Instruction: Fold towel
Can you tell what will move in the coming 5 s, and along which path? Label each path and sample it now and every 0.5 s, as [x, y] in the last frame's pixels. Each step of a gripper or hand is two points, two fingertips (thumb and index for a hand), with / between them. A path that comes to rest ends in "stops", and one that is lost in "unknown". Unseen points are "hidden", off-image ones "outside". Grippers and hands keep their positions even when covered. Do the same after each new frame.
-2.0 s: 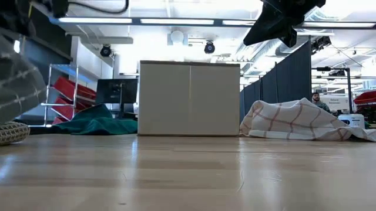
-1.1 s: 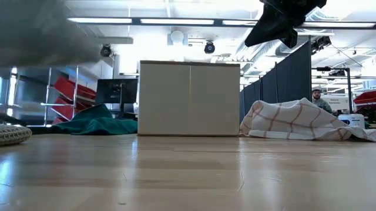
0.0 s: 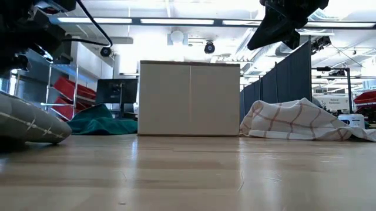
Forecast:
green towel: [100, 123] [100, 123] [100, 123] [100, 123] [100, 123] [100, 123] [100, 123] [100, 123] [98, 107] [110, 83] [181, 74]
left gripper: [0, 82]/[8, 76] [0, 60]/[4, 55] [0, 68]/[8, 70] [30, 75]/[38, 77] [67, 79]/[73, 79] [102, 90]/[108, 88] [89, 122]/[101, 118] [95, 126]/[98, 125] [87, 73]/[89, 73] [93, 28]/[95, 28] outside
right gripper: [248, 49]/[294, 49] [248, 48]/[294, 49] [249, 49]/[296, 51] [248, 49]/[295, 50] [247, 49]/[294, 49] [246, 49]/[293, 47] [245, 46]/[293, 48] [244, 44]/[293, 49] [243, 40]/[291, 46] [241, 26]/[288, 40] outside

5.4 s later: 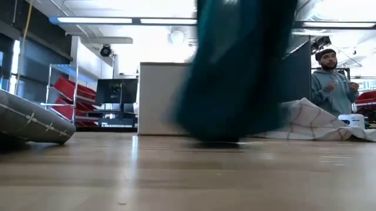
green towel: [238, 67] [288, 70] [229, 136] [229, 142] [229, 148] [229, 149] [236, 148] [254, 140] [276, 129] stops
left gripper: outside outside [76, 83]/[81, 83] [97, 95]/[101, 94] [117, 108]/[120, 106] [110, 100]/[114, 97] [106, 98]/[112, 96] [119, 103]/[123, 100] [138, 110]/[142, 107] [145, 136]/[149, 132] [146, 141]/[154, 140]
right gripper: outside outside [301, 38]/[337, 38] [289, 71]/[310, 71] [276, 104]/[283, 104] [272, 130]/[281, 131] [278, 138]/[286, 139] [281, 117]/[285, 118] [278, 81]/[282, 83] stops
hand on the left: [332, 82]/[335, 84] outside [334, 76]/[337, 78] [337, 75]/[340, 77] [340, 74]/[343, 76] [340, 75]/[343, 77] [340, 77]/[343, 79] [338, 79]/[341, 81] [333, 80]/[337, 83] stops
hand on the right: [351, 83]/[349, 84] outside [366, 72]/[363, 74] [370, 70]/[367, 72] [373, 68]/[371, 70] [374, 68]/[372, 70] [374, 71]/[372, 72] outside outside outside outside

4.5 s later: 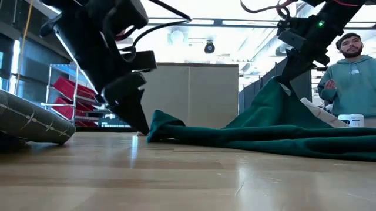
green towel: [276, 129] [276, 129] [260, 117] [243, 103] [225, 85] [207, 67] [206, 51] [202, 72] [208, 107] [222, 130] [233, 125]
left gripper: [145, 136]/[149, 132] [146, 141]/[154, 140] [124, 111]/[129, 109] [106, 86]/[109, 85] outside outside outside outside [120, 21]/[123, 20] [133, 62]/[136, 60] [135, 53]/[137, 52]
right gripper: [278, 81]/[282, 83] [278, 81]/[282, 83] [270, 53]/[273, 55] [263, 30]/[266, 32] outside outside outside outside outside [352, 53]/[356, 55] [343, 36]/[347, 37]

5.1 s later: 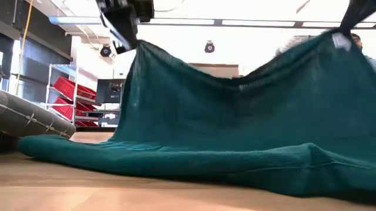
green towel: [235, 123] [220, 79] [220, 62] [210, 68] [192, 90] [188, 105] [229, 132] [223, 138] [217, 144] [209, 126] [194, 147]
left gripper: [134, 48]/[137, 46] outside outside outside outside outside [131, 59]/[135, 57] [107, 71]/[111, 69] [84, 83]/[88, 81] [66, 44]/[70, 42] [44, 35]/[79, 56]
hand on the right: outside outside [371, 76]/[367, 79] outside outside outside outside outside [363, 83]/[359, 85] outside [367, 85]/[363, 88]

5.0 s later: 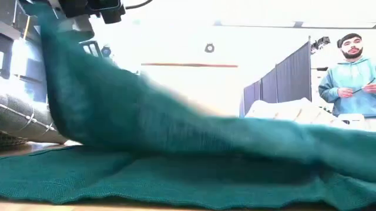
green towel: [194, 147] [203, 151] [212, 155] [222, 153] [229, 147] [229, 147] [229, 147] [239, 147] [267, 144] [283, 136] [268, 130]
left gripper: [44, 35]/[79, 56] [68, 75]/[92, 88] [92, 115]/[104, 120] [117, 129]/[122, 128] [120, 99]/[130, 93] [101, 88]/[117, 80] [98, 118]/[107, 115] [106, 135]/[110, 134] [126, 137]/[130, 135] [143, 143]/[147, 141] [157, 143]/[161, 141]
right gripper: outside outside outside outside outside outside outside outside outside [317, 76]/[321, 78] [214, 78]/[220, 78]

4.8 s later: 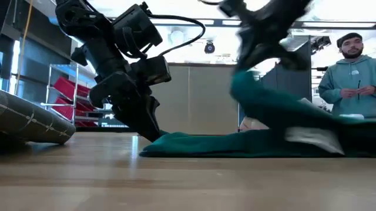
green towel: [276, 130] [256, 130] [253, 133] [251, 135] [250, 137] [250, 137] [250, 137] [250, 137] [250, 137] [243, 123] [125, 111]
left gripper: [156, 144]/[161, 141] [157, 142]/[162, 140] [158, 116]/[162, 113] [158, 90]/[162, 86] [160, 85]/[167, 80] [162, 94]/[174, 86] [164, 104]/[182, 93] [157, 131]/[177, 121] [157, 140]/[170, 135] [161, 87]/[165, 85] outside
right gripper: [237, 72]/[241, 74] [179, 87]/[189, 85] [199, 66]/[211, 74] [218, 45]/[233, 62] [244, 37]/[258, 55] [274, 38]/[285, 52] [305, 38]/[312, 49] [313, 47]/[321, 56] [318, 54]/[326, 62] [315, 54]/[323, 61] [309, 55]/[318, 61]
hand on the left: [354, 90]/[358, 91] [354, 89]/[358, 91] [353, 87]/[358, 89] [353, 86]/[357, 88] [353, 86]/[357, 88] [353, 87]/[357, 90] [353, 89]/[356, 91] [363, 90]/[367, 92] [372, 89]/[375, 91] [372, 95]/[375, 97] [370, 102]/[374, 105]
hand on the right: [363, 88]/[359, 90] [363, 87]/[358, 90] [362, 86]/[358, 89] [362, 85]/[357, 88] [362, 85]/[358, 87] [364, 85]/[360, 87] [365, 85]/[362, 87] outside outside [374, 98]/[372, 101] outside

